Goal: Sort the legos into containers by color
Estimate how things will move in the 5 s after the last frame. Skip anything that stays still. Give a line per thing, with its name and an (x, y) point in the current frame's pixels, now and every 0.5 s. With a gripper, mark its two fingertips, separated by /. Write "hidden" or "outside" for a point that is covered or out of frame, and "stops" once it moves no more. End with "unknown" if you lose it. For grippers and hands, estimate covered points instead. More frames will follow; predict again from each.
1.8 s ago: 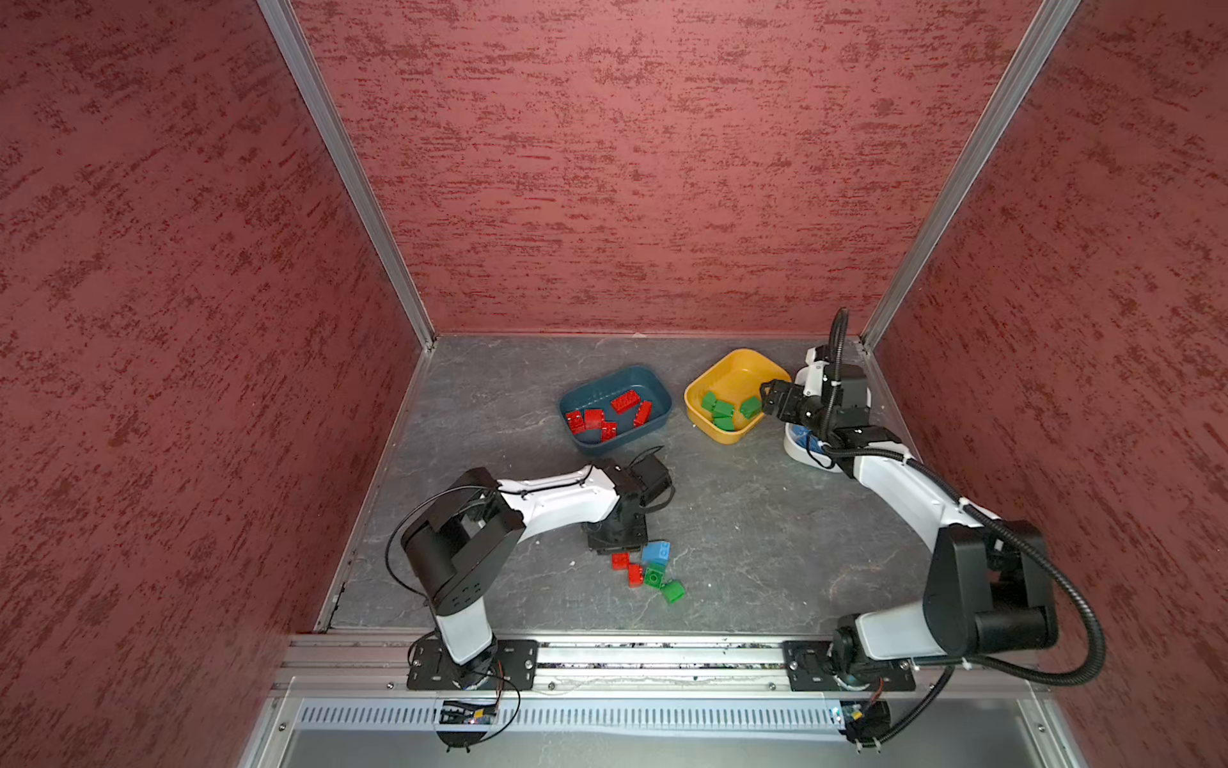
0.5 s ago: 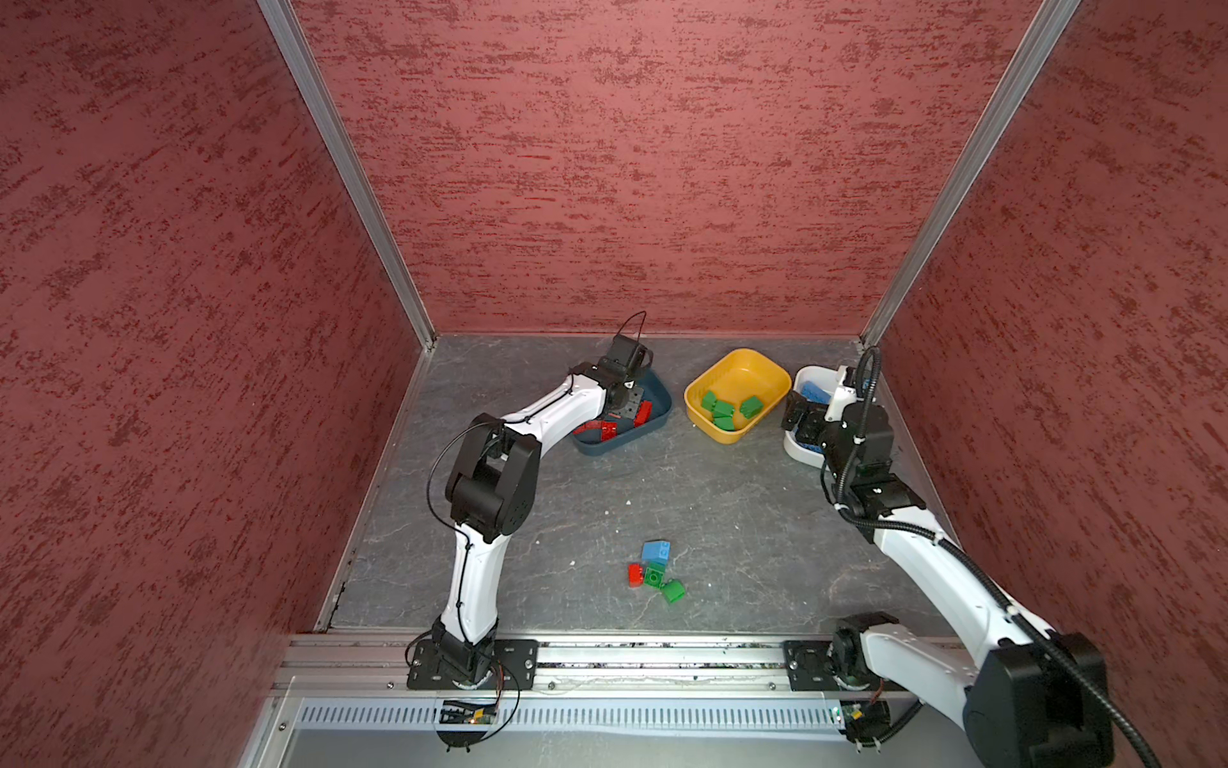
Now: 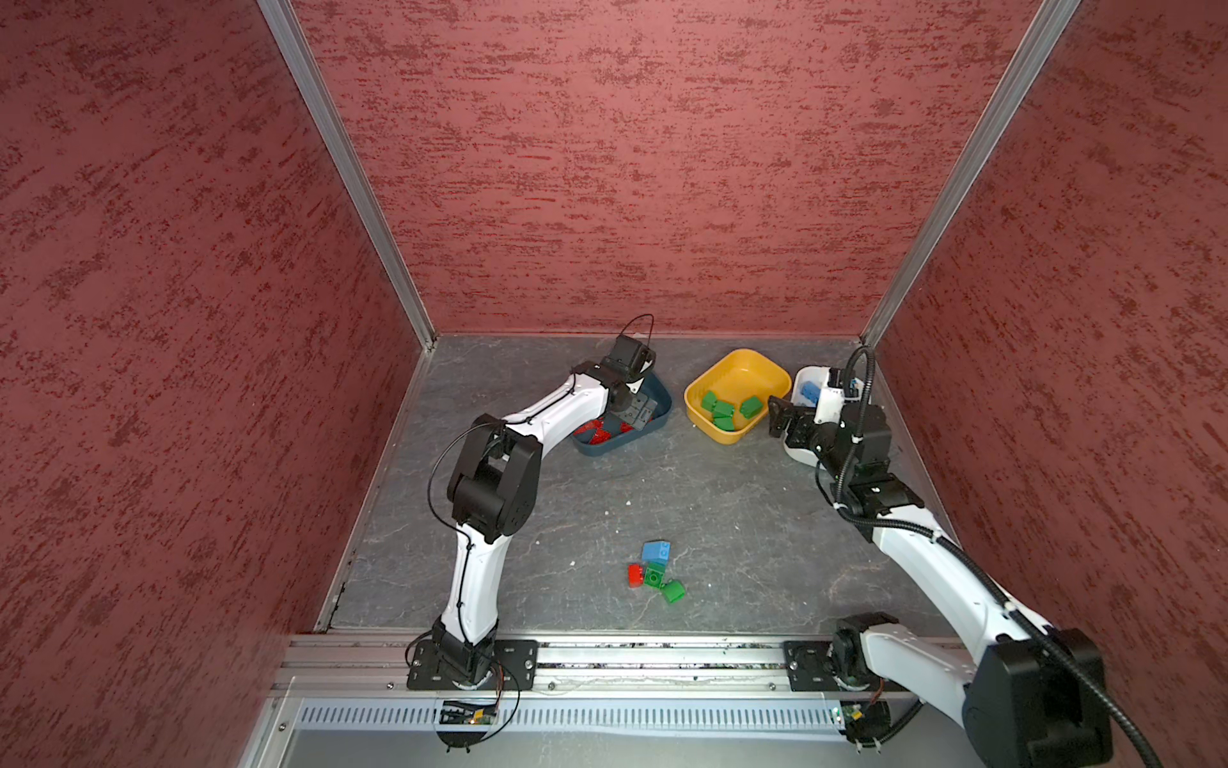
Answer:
red lego brick: (635, 574) (635, 574) (635, 574) (635, 574) (635, 574) hidden hidden hidden hidden (616, 426) hidden
blue lego brick: (656, 553) (656, 553) (656, 553) (656, 553) (656, 553) (656, 553) (656, 553) (656, 553) (655, 549) (654, 543) (672, 513)
robot's left gripper: (607, 391)/(643, 413) (616, 445)/(658, 455) (619, 567)/(647, 567) (634, 572)/(649, 572) (621, 575)/(640, 574) (621, 578)/(632, 578) (605, 500)/(616, 498) (599, 423)/(608, 420) (590, 420)/(620, 412) (581, 417)/(623, 405) (582, 435)/(626, 427)
robot's right gripper: (770, 399)/(815, 402) (755, 412)/(795, 417) (746, 416)/(785, 420) (712, 443)/(748, 438) (706, 465)/(742, 459) (690, 482)/(724, 471) (665, 535)/(689, 512) (660, 560)/(677, 536) (655, 565)/(668, 541) (649, 557)/(658, 537) (655, 533)/(663, 520)

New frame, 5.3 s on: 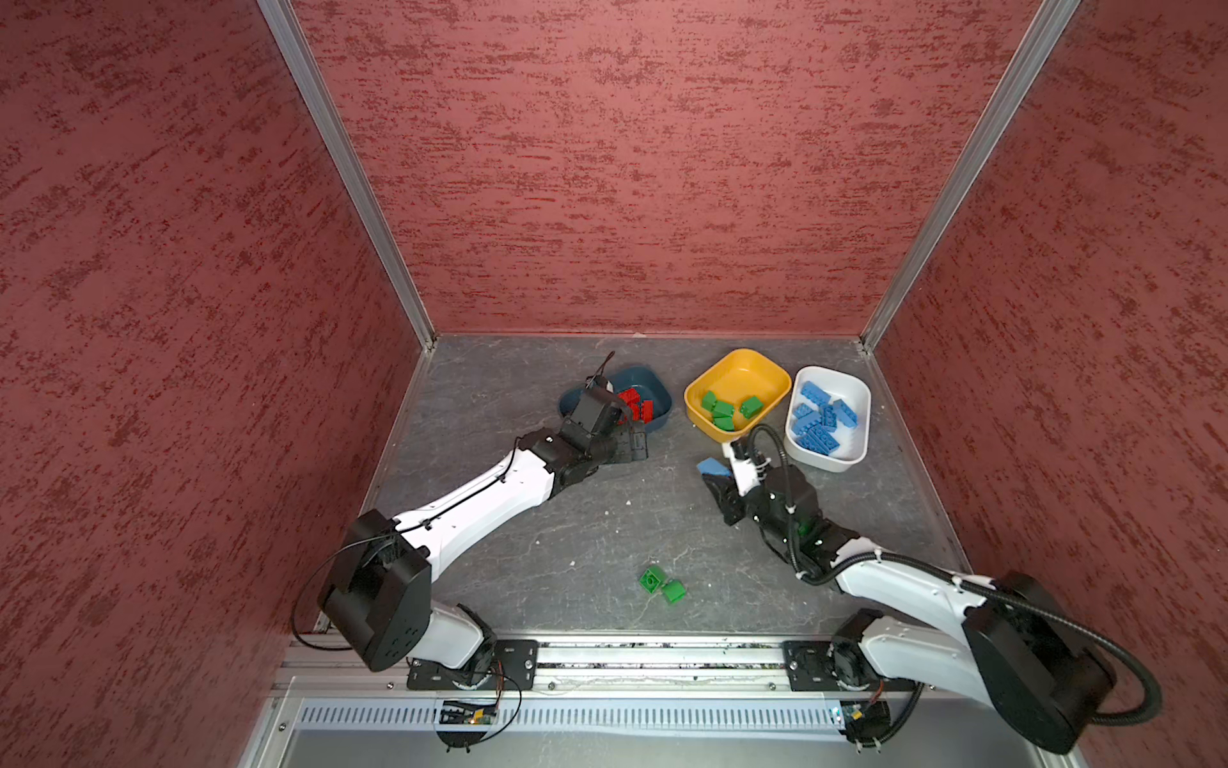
blue lego brick: (712, 468) hidden (813, 430) (810, 434) hidden hidden (810, 436) (810, 436) (810, 436) (810, 436) hidden
green lego brick: (673, 591) (673, 591) (673, 591) (673, 591) (673, 591) (673, 591) (673, 591) hidden hidden (714, 501) hidden
robot's left gripper: (599, 438)/(644, 435) (611, 439)/(657, 442) (613, 467)/(659, 474) (608, 500)/(653, 511) (589, 499)/(636, 499) (589, 509)/(635, 502) (586, 519)/(631, 510) (586, 522)/(631, 513) (586, 525)/(632, 517) (593, 541)/(639, 544) (630, 567)/(665, 590)
robot's right gripper: (704, 476)/(716, 469) (799, 430)/(814, 434) (825, 424)/(840, 430) (806, 422)/(845, 435) (728, 489)/(764, 493) (673, 591)/(703, 568) (665, 599)/(683, 580) (664, 593)/(675, 581) (664, 600)/(679, 584) (677, 558)/(689, 549) (734, 441)/(747, 442)

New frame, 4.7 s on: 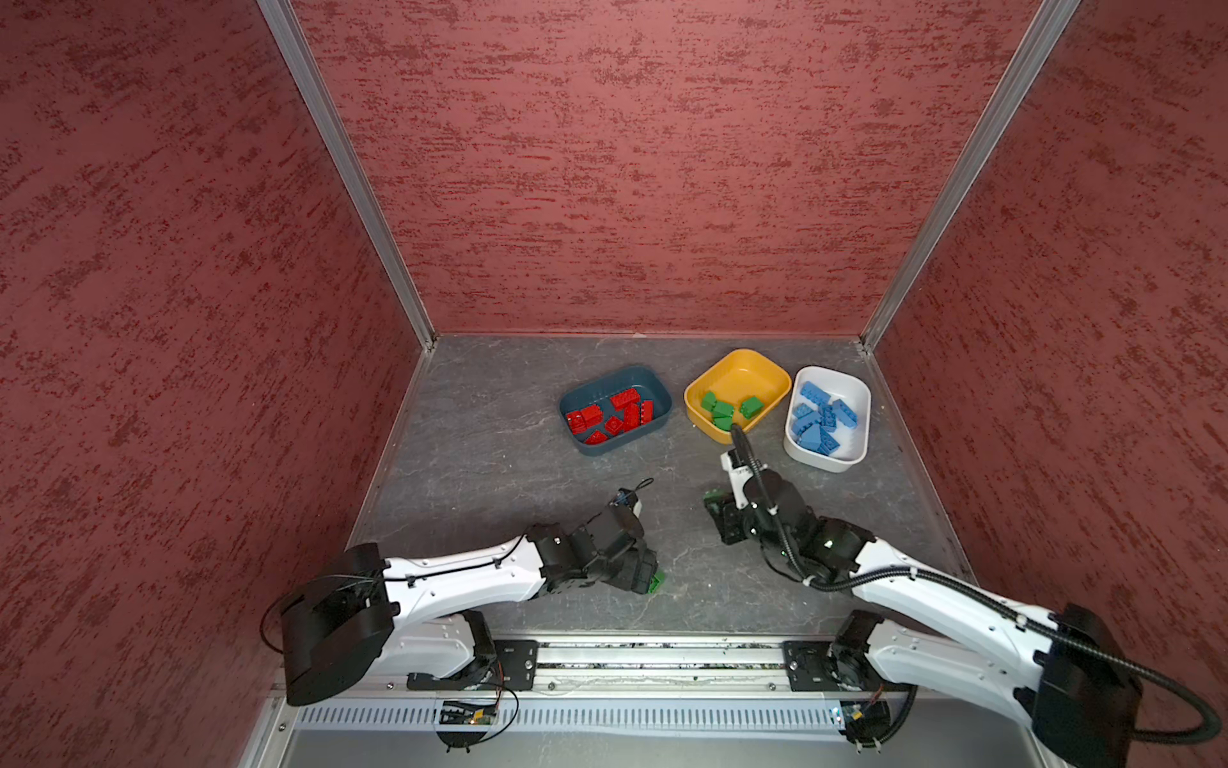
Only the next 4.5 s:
green lego brick: (654, 582) hidden hidden hidden hidden hidden hidden (718, 390) stops
green lego brick: (714, 501) hidden (706, 392) (706, 392) (706, 392) hidden hidden (706, 392) stops
robot's left gripper: (613, 553)/(655, 569) (639, 566)/(670, 588) (648, 573)/(667, 587) (654, 571)/(666, 580) (670, 497)/(683, 501) (724, 410)/(736, 411) (726, 391)/(757, 392) (679, 363)/(723, 370) (501, 416)/(549, 411) (458, 451)/(502, 438)
robot's right gripper: (706, 504)/(719, 500) (730, 407)/(744, 408) (720, 383)/(759, 388) (756, 398)/(800, 408) (790, 409)/(834, 432) (803, 403)/(846, 430) (818, 402)/(862, 430) (843, 415)/(889, 442) (817, 427)/(863, 444) (801, 430)/(847, 438)

